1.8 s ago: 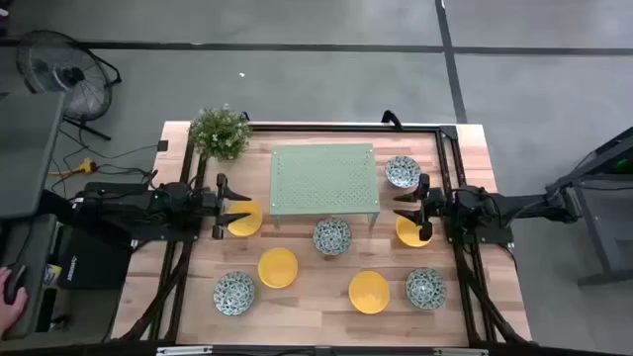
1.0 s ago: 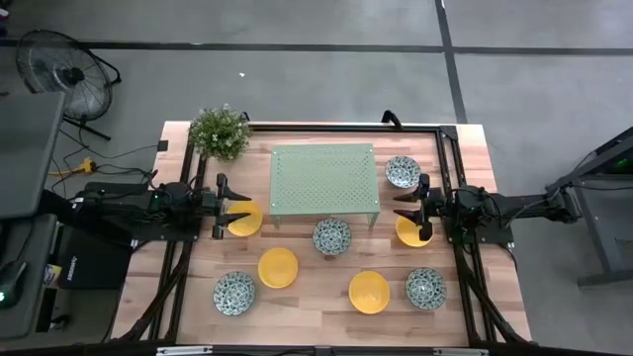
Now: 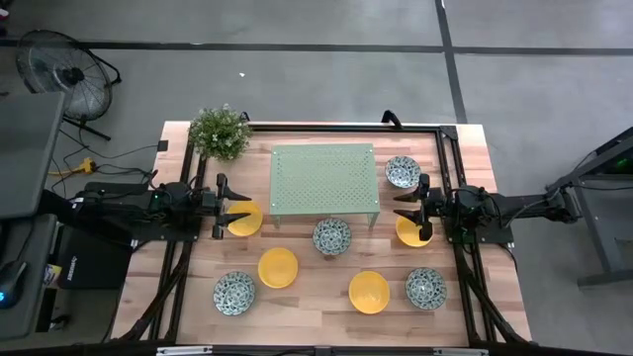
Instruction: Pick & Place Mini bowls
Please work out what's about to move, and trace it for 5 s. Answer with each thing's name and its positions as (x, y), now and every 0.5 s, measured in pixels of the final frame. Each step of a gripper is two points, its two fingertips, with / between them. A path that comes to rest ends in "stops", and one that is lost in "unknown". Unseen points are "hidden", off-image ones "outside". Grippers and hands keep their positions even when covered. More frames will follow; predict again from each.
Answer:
robot's right gripper: (392, 210)/(392, 200) (392, 210)/(392, 200) (392, 210)/(392, 200) (392, 210)/(392, 200) (392, 210)/(392, 199) (393, 211)/(392, 201) (399, 190)/(401, 179) (415, 174)/(419, 163) (422, 179)/(426, 168) (426, 182)/(429, 172) (423, 174)/(428, 165)

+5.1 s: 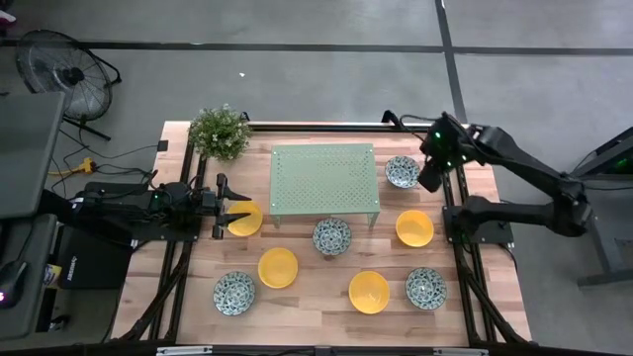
blue patterned bowl: (403, 172) (403, 172) (403, 172) (403, 172) (403, 172) (403, 172) (404, 171) (405, 172) (406, 174) (409, 175) (415, 173)

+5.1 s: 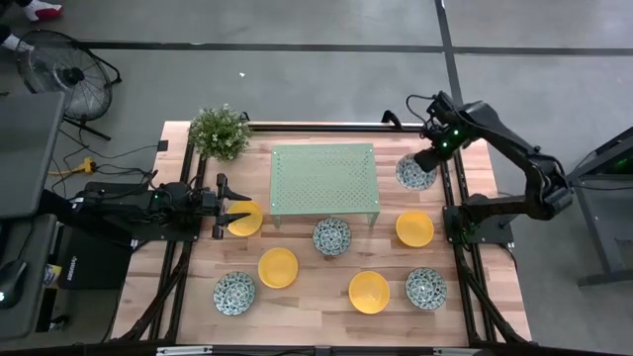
blue patterned bowl: (416, 172) (408, 153) (391, 164) (366, 166) (356, 167) stops
robot's right gripper: (429, 163)/(429, 163) (418, 146)/(418, 146) (399, 155)/(399, 155) (372, 153)/(372, 153) (370, 155)/(370, 155) (367, 161)/(367, 161) (366, 161)/(366, 161) (367, 164)/(368, 163) (369, 161)/(374, 156) (397, 156)/(402, 149) (423, 193)/(427, 185)

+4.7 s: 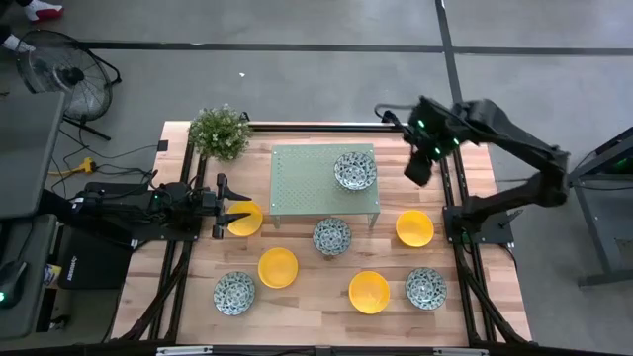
robot's right gripper: (409, 169)/(413, 161) (427, 200)/(431, 192) (427, 207)/(431, 200) (424, 212)/(427, 205) (424, 222)/(427, 214) (426, 230)/(429, 222) (423, 245)/(426, 237) (420, 258)/(423, 249) (419, 263)/(422, 254) (426, 276)/(429, 267) (430, 273)/(435, 265)

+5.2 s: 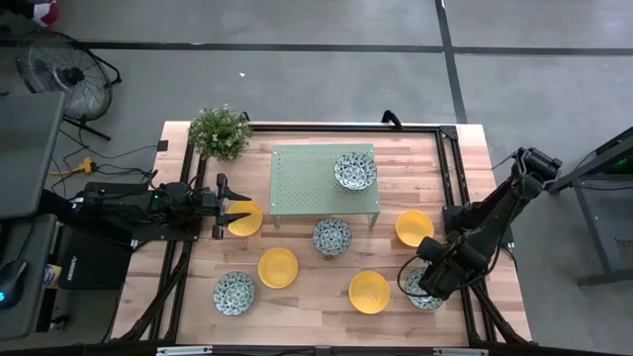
blue patterned bowl: (425, 289) (425, 289) (425, 289) (425, 290) (425, 293) (426, 286) (419, 257) (405, 209) (375, 174) (359, 161) (358, 163)
robot's right gripper: (433, 269)/(438, 261) (431, 277)/(436, 269) (432, 277)/(435, 272) (432, 276)/(433, 274) (434, 277)/(434, 276) (436, 267)/(436, 267) (431, 241)/(431, 241) (417, 191)/(417, 191) (385, 158)/(385, 158) (370, 148)/(370, 148) (372, 150)/(372, 150)

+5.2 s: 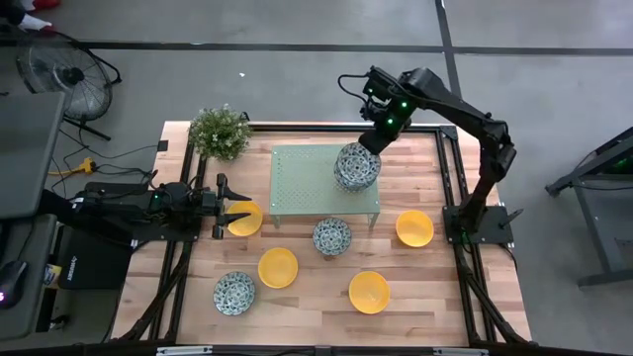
robot's right gripper: (371, 153)/(371, 153) (370, 159)/(370, 159) (367, 159)/(368, 158) (364, 159)/(369, 155) (361, 152)/(366, 148) (369, 145)/(373, 137) (397, 164)/(401, 156) (414, 193)/(418, 186) (416, 230)/(420, 222) (415, 245)/(418, 237) (409, 249)/(412, 241)

